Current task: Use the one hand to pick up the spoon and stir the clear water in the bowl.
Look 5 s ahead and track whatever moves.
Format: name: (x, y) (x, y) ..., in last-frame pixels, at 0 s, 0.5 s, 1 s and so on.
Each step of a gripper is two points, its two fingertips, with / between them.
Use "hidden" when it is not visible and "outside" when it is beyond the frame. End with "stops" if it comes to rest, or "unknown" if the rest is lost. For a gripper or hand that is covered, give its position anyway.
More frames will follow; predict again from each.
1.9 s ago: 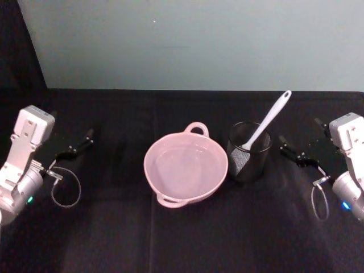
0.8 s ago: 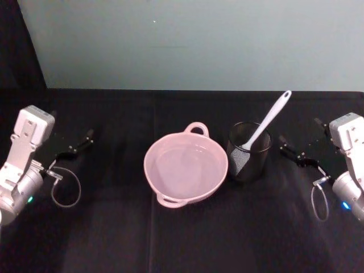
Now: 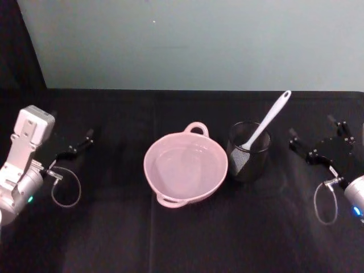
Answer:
white spatula spoon: (259, 133) (259, 133) (259, 133) (259, 133) (259, 133) (259, 131) (259, 125) (256, 116) (254, 113) (253, 113) (250, 97)
robot's right gripper: (290, 132)/(326, 119) (278, 110)/(309, 107) (270, 93)/(292, 101) (264, 91)/(283, 101) (267, 92)/(278, 98) (274, 95)/(277, 97) (275, 82)/(278, 82) (256, 72)/(260, 70) (245, 72)/(249, 69) (245, 72)/(249, 69) (244, 59)/(248, 56)

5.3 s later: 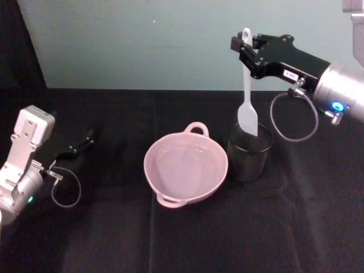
white spatula spoon: (247, 86) (214, 83) (195, 116) (182, 134) (180, 129) (178, 124) (175, 126) (170, 131) (166, 137) (177, 134) (188, 131)
robot's right gripper: (232, 43)/(236, 39) (199, 40)/(203, 37) (174, 88)/(177, 85) (167, 103)/(170, 100) (155, 104)/(159, 101) (158, 91)/(161, 88) (181, 88)/(184, 85) (173, 102)/(176, 99) (151, 103)/(154, 100) (156, 86)/(160, 83) (182, 86)/(185, 83)

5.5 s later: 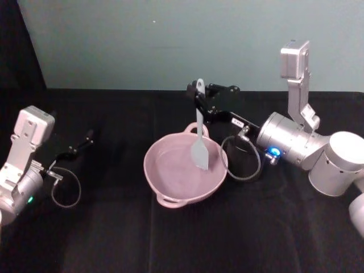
white spatula spoon: (200, 127) (192, 124) (185, 121) (183, 119) (192, 128) (177, 137) (168, 131) (179, 120) (195, 127) (182, 133) (167, 135)
robot's right gripper: (188, 90)/(192, 87) (159, 107)/(162, 104) (149, 93)/(152, 90) (172, 80)/(175, 77) (186, 90)/(189, 87) (164, 106)/(167, 103) (151, 94)/(154, 92) (168, 83)/(172, 80) (188, 90)/(192, 87) (172, 106)/(176, 103) (151, 100)/(154, 97)

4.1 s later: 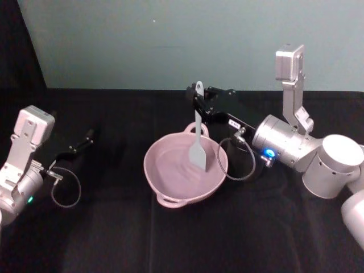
white spatula spoon: (198, 129) (178, 135) (168, 133) (183, 125) (195, 129) (180, 136) (169, 130) (187, 119) (188, 122) (184, 124) (216, 102)
robot's right gripper: (188, 92)/(191, 90) (167, 107)/(171, 104) (151, 98)/(154, 95) (174, 85)/(178, 82) (188, 93)/(192, 90) (167, 104)/(170, 101) (153, 92)/(156, 90) (178, 82)/(181, 79) (184, 88)/(187, 86) (173, 83)/(176, 80) (203, 40)/(207, 37)

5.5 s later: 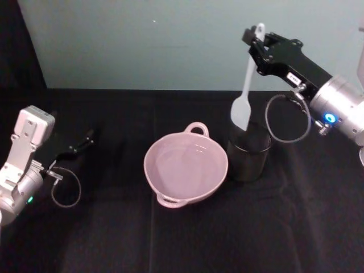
white spatula spoon: (248, 81) (257, 102) (251, 121) (251, 132) (260, 132) stops
robot's right gripper: (247, 36)/(251, 34) (260, 60)/(264, 59) (255, 82)/(259, 82) (257, 90)/(262, 90) (281, 74)/(299, 72) (297, 98)/(326, 92) (287, 128)/(315, 121) (277, 118)/(306, 106) (279, 123)/(309, 103) stops

